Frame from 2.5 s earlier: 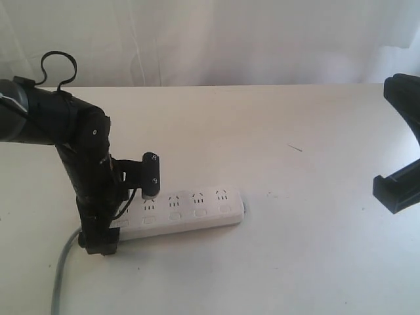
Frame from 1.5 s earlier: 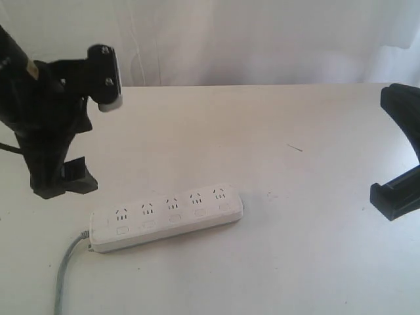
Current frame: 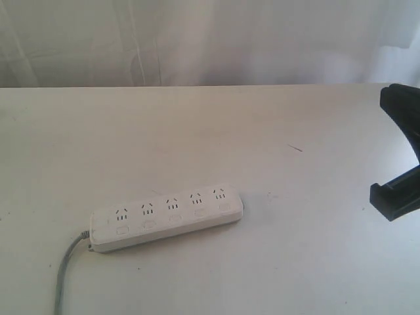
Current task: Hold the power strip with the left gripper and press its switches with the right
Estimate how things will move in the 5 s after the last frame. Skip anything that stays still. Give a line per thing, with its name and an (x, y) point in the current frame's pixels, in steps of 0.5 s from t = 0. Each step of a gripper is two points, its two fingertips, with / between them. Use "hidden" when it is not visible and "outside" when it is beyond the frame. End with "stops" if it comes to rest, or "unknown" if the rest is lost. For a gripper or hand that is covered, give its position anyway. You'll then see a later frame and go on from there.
robot's right gripper: (381, 94)/(381, 94) (388, 106)/(389, 106) outside outside (369, 276)/(369, 276) (363, 286)/(363, 286) (405, 260)/(405, 260) outside outside stops

